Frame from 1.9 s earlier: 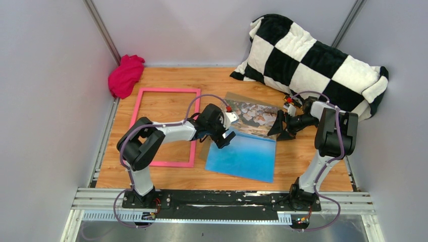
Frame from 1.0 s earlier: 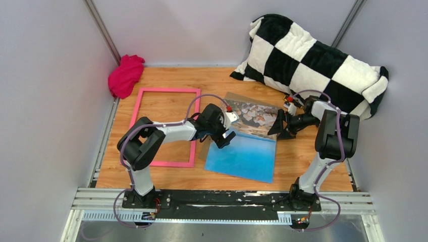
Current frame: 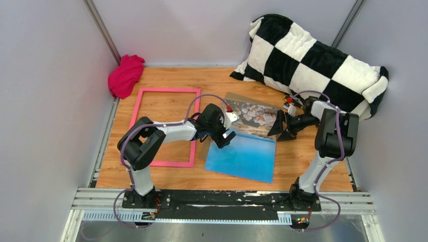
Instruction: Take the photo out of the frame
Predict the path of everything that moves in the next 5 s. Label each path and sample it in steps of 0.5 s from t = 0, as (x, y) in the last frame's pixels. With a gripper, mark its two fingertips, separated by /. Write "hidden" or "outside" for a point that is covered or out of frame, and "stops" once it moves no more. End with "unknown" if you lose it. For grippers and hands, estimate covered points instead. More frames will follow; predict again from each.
robot's left gripper: (221, 129)/(230, 143) (221, 129)/(230, 143) (221, 128)/(230, 143) (221, 128)/(230, 143) (221, 128)/(229, 143) (212, 114)/(223, 127) (209, 118)/(221, 128) (211, 119)/(223, 129) (212, 118)/(224, 126) (215, 117)/(222, 122) (216, 117)/(222, 121)

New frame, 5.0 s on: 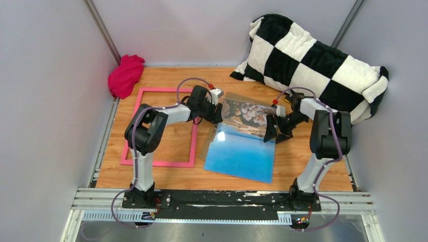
robot's left gripper: (216, 117)/(223, 121) (217, 117)/(220, 119) (216, 118)/(218, 119) (217, 119)/(218, 120) (217, 120)/(219, 121) (217, 120)/(219, 121) (212, 118)/(219, 123) (208, 128)/(215, 134) (210, 132)/(216, 138) (211, 134)/(217, 140) (210, 130)/(217, 137)
robot's right gripper: (264, 141)/(275, 142) (263, 142)/(274, 143) (263, 141)/(274, 142) (263, 141)/(275, 141) (271, 128)/(284, 129) (270, 119)/(283, 121) (270, 121)/(282, 123) stops

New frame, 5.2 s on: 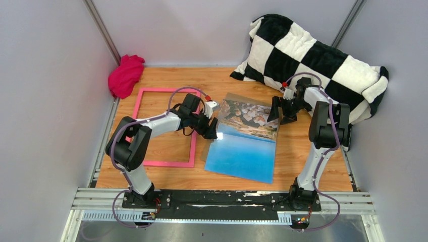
clear plastic sheet: (245, 138) (245, 138) (248, 138) (249, 138) (249, 138) (249, 138) (249, 138) (249, 138) (250, 136) (252, 134) (253, 133)
robot's left gripper: (211, 131)/(217, 137) (213, 134)/(219, 140) (218, 137)/(223, 143) (219, 136)/(224, 143) (219, 136)/(224, 143) (219, 136)/(224, 142) (219, 136)/(225, 142) (219, 136)/(225, 142) (219, 136)/(225, 142) (219, 135)/(225, 142) (209, 127)/(218, 137)
robot's right gripper: (268, 121)/(280, 124) (268, 121)/(280, 124) (268, 121)/(280, 123) (269, 121)/(279, 125) (271, 134)/(283, 138) (271, 137)/(281, 142) (272, 136)/(281, 141) (272, 135)/(281, 141) (272, 132)/(278, 137) (267, 132)/(271, 136) (268, 136)/(268, 136)

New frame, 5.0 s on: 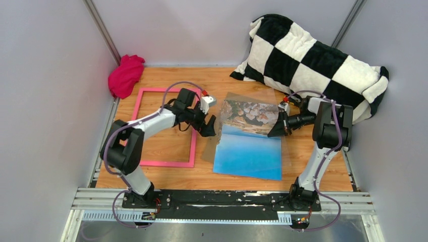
seascape photo: (249, 138) (249, 138) (248, 138) (246, 139) (241, 140) (238, 140) stops
clear plastic sheet: (253, 132) (256, 120) (248, 124) (245, 124) (240, 127) (236, 127) (234, 125) (233, 122) (225, 111) (204, 111) (190, 124)
brown backing board: (245, 133) (245, 133) (243, 133) (241, 134) (237, 134) (234, 135) stops
robot's left gripper: (206, 123)/(215, 134) (160, 108)/(173, 116) (151, 118)/(166, 125) (150, 119)/(165, 126) (150, 119)/(165, 126) (149, 119)/(164, 126) (149, 120)/(164, 127) (149, 119)/(164, 127) (148, 119)/(164, 126) (144, 117)/(161, 124) (144, 117)/(161, 124)
robot's right gripper: (268, 136)/(268, 136) (270, 116)/(270, 116) (257, 123)/(257, 123) (254, 123)/(254, 123) (251, 126)/(251, 126) (247, 127)/(247, 127) (245, 124)/(245, 124) (242, 118)/(242, 118) (243, 91)/(243, 91) (219, 107)/(219, 107) (214, 120)/(214, 120)

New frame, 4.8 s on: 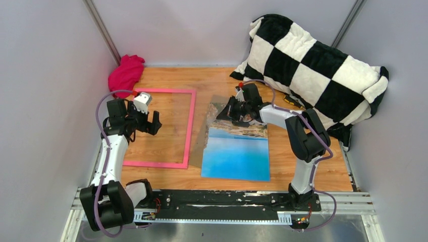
clear plastic sheet: (192, 122) (186, 126) (182, 126) (175, 127) (167, 127) stops
robot's right gripper: (217, 118)/(217, 118) (208, 129)/(211, 130) (205, 130)/(211, 132) (203, 134)/(209, 135) (193, 137)/(199, 137) (188, 140)/(194, 139) (223, 115)/(229, 113) (268, 123)/(273, 125) (268, 133)/(272, 136) (265, 134)/(267, 137) (264, 134)/(266, 137)

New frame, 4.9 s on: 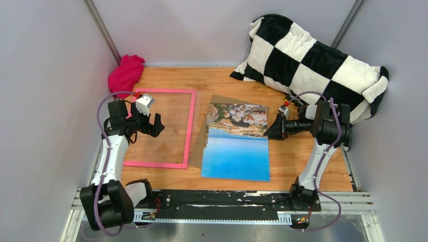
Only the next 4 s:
seascape photo: (237, 140) (237, 140) (234, 139) (230, 139) (226, 140) (227, 138) (230, 132) (236, 120) (235, 102)
robot's right gripper: (264, 134)/(266, 137) (265, 133)/(266, 136) (261, 132)/(263, 135) (255, 132)/(257, 135) (250, 131)/(252, 134) (245, 133)/(246, 134) (248, 127)/(248, 127) (250, 113)/(250, 113) (248, 92)/(248, 92)

